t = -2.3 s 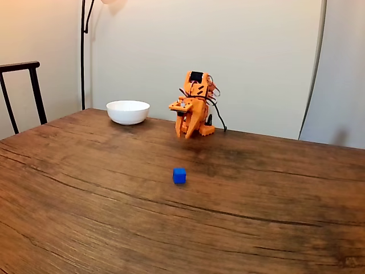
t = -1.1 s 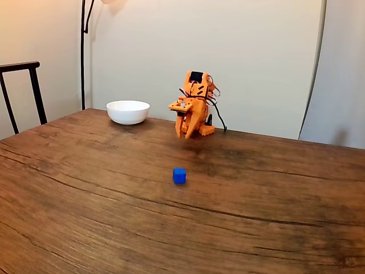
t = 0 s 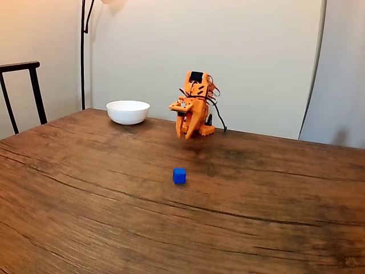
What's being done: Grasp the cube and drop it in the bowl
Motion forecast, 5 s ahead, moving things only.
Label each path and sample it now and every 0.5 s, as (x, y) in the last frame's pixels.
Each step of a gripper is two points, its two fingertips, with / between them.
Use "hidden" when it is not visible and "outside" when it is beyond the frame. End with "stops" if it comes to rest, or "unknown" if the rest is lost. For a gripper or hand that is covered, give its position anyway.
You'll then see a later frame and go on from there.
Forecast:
gripper: (184, 136)/(180, 135) (208, 139)/(203, 138) (208, 127)/(203, 127) (199, 112)/(199, 112) (189, 93)/(189, 93) (181, 105)/(180, 105) (175, 125)/(174, 125) (180, 144)/(162, 140) (183, 161)/(161, 155) (185, 173)/(159, 166) (189, 176)/(162, 170)

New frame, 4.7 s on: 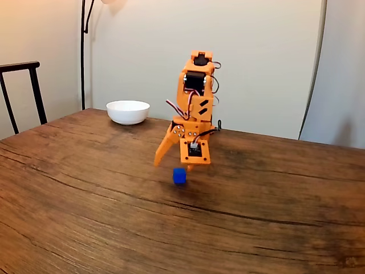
blue cube: (179, 175) (179, 175) (181, 175) (186, 175) (189, 174) (194, 160) (194, 126) (175, 93) (169, 78) (159, 76) (147, 77)
gripper: (187, 175)/(161, 169) (191, 183)/(164, 177) (194, 186)/(170, 181) (194, 187)/(183, 185) (193, 187)/(186, 186) (199, 172)/(191, 170) (199, 127)/(191, 127) (173, 90)/(166, 91) (176, 81)/(170, 81) (147, 69)/(146, 70) (135, 69)/(137, 71)

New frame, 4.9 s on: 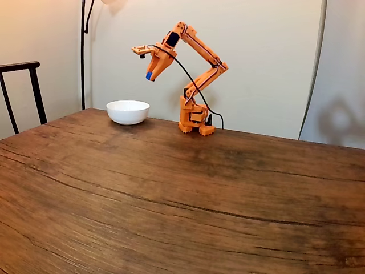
blue cube: (150, 76) (138, 84) (136, 95) hidden hidden hidden hidden hidden hidden hidden hidden
gripper: (138, 71)/(141, 73) (126, 77)/(129, 79) (124, 90)/(128, 92) (116, 97)/(122, 99) (117, 89)/(117, 89) (154, 72)/(154, 72) (191, 75)/(191, 75) (209, 75)/(209, 75) (203, 76)/(203, 76) (203, 76)/(203, 76) (201, 97)/(200, 97)

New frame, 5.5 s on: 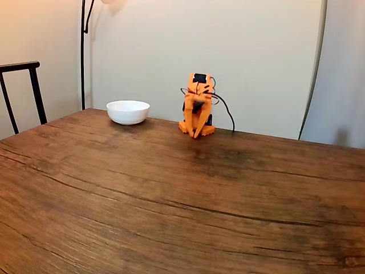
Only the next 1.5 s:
gripper: (195, 127)/(195, 127) (191, 136)/(191, 136) stops

